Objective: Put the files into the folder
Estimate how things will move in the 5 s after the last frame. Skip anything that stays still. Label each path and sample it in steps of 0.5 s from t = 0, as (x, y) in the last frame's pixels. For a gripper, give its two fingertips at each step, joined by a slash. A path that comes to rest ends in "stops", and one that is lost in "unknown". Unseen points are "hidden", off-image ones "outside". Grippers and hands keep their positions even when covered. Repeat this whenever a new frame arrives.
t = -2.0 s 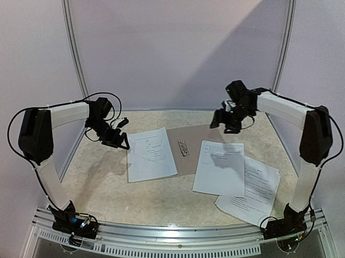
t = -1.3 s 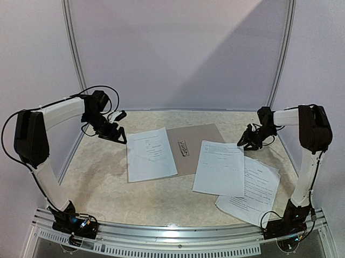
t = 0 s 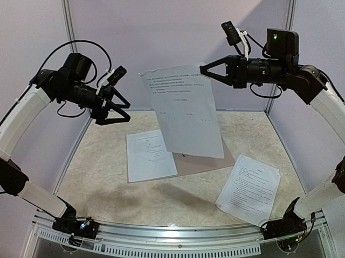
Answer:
white sheet with short text and signature lines: (185, 111) (180, 105) (182, 99) (179, 95) (176, 91) (172, 90) (168, 87) (169, 102) (173, 120) (175, 128) (177, 135)
robot's left gripper: (129, 106)/(129, 119) (146, 97)/(148, 106) (154, 87)/(153, 91) (160, 89)/(159, 89) (149, 84)/(149, 84) (142, 80)/(142, 80) (143, 79)/(142, 80) (109, 106)/(120, 111) (112, 155)/(122, 157) (114, 161)/(125, 162) (116, 165)/(126, 165)
robot's right gripper: (201, 70)/(201, 70) (205, 60)/(205, 60) (208, 53)/(208, 53) (208, 51)/(208, 51) (203, 66)/(209, 64) (193, 93)/(201, 88) (186, 95)/(186, 95) (180, 102)/(180, 102) (183, 125)/(183, 125) (188, 127)/(188, 127) (186, 134)/(186, 134)

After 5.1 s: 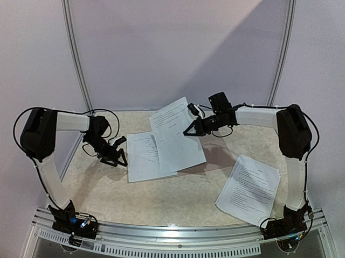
white sheet with short text and signature lines: (177, 136) (173, 148) (166, 146) (162, 143) (154, 149) (152, 150) (151, 151) (151, 154) (151, 155) (151, 159) (151, 161)
stack of sparsely printed white forms: (151, 155) (151, 155) (151, 155) (151, 155) (151, 155) (151, 155) (151, 155) (151, 158) (151, 159) (151, 162) (151, 164)
robot's right gripper: (184, 134)/(184, 134) (179, 144)/(179, 144) (173, 142)/(173, 142) (170, 141)/(170, 142) (161, 144)/(161, 145) (159, 146)/(159, 146) (155, 148)/(155, 148) (156, 150)/(159, 153) (162, 154)/(163, 154) (163, 158)/(163, 158) (161, 159)/(161, 159)

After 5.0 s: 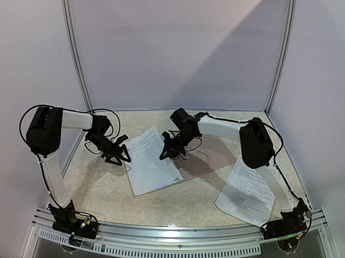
robot's left gripper: (121, 164)/(130, 161) (121, 164)/(130, 161) (121, 164)/(130, 161) (120, 161)/(129, 159) (120, 159)/(129, 157) (120, 158)/(130, 157) (114, 161)/(123, 161) (120, 176)/(125, 177) (125, 179)/(128, 179) stops
robot's right gripper: (161, 159)/(161, 159) (162, 161)/(162, 161) (163, 162)/(167, 163) (167, 164)/(167, 164) (164, 161)/(164, 161) (165, 164)/(165, 164) (167, 163)/(170, 165) (173, 166)/(174, 167) (171, 169)/(172, 169) stops

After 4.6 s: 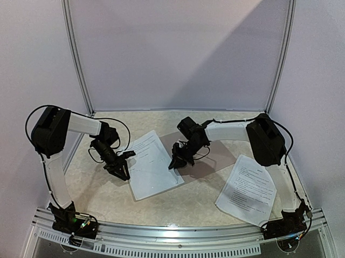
robot's left gripper: (126, 179)/(129, 179) (126, 179)/(129, 179) (126, 179)/(129, 179) (126, 179)/(129, 179) (126, 179)/(129, 179) (126, 180)/(129, 179) (127, 180)/(130, 179) (127, 180)/(130, 179) (122, 174)/(126, 174) (115, 161)/(123, 164) (115, 161)/(122, 164)
robot's right gripper: (169, 168)/(170, 169) (170, 170)/(171, 170) (170, 172)/(171, 172) (172, 170)/(176, 172) (178, 178)/(178, 178) (174, 179)/(174, 179) (176, 180)/(176, 180) (175, 176)/(181, 177) (214, 158)/(226, 159) (246, 165)/(261, 166) (245, 170)/(259, 172)

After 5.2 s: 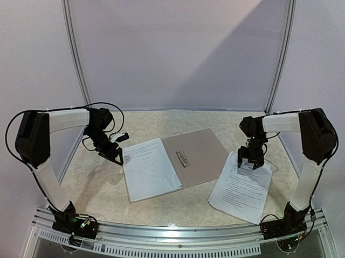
creased white sheet with title and list: (242, 187) (250, 185) (254, 184) (254, 183) (254, 183) (252, 182) (247, 180) (245, 178) (245, 178) (244, 178) (241, 179)
white sheet with dense paragraphs: (241, 186) (238, 181) stops
robot's right gripper: (238, 167)/(252, 169) (239, 160)/(253, 162) (258, 159)/(274, 165) (258, 144)/(274, 151) (278, 164)/(291, 178) (274, 159)/(281, 176) (272, 164)/(273, 169) (274, 159)/(275, 159) (271, 159)/(276, 170) (266, 154)/(270, 166) (264, 159)/(265, 169)

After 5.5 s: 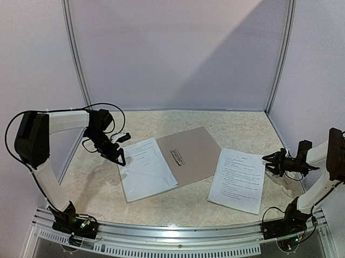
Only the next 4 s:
creased white sheet with title and list: (238, 180) (238, 169) (239, 155) (182, 112) (171, 97) (170, 87) (168, 80) (164, 79) (157, 78)
robot's left gripper: (118, 162)/(125, 165) (118, 161)/(125, 164) (121, 149)/(128, 153) (124, 118)/(128, 124) (128, 90)/(127, 93) (132, 81)/(133, 83) (150, 78)/(148, 78) (144, 76)/(144, 76) (129, 71)/(129, 71)
robot's right gripper: (263, 158)/(263, 164) (255, 164)/(255, 164) (245, 125)/(245, 125) (195, 72)/(195, 72) (186, 48)/(186, 48) (187, 42)/(187, 42) (185, 44)/(185, 44) (186, 51)/(186, 53) (185, 78)/(193, 76)

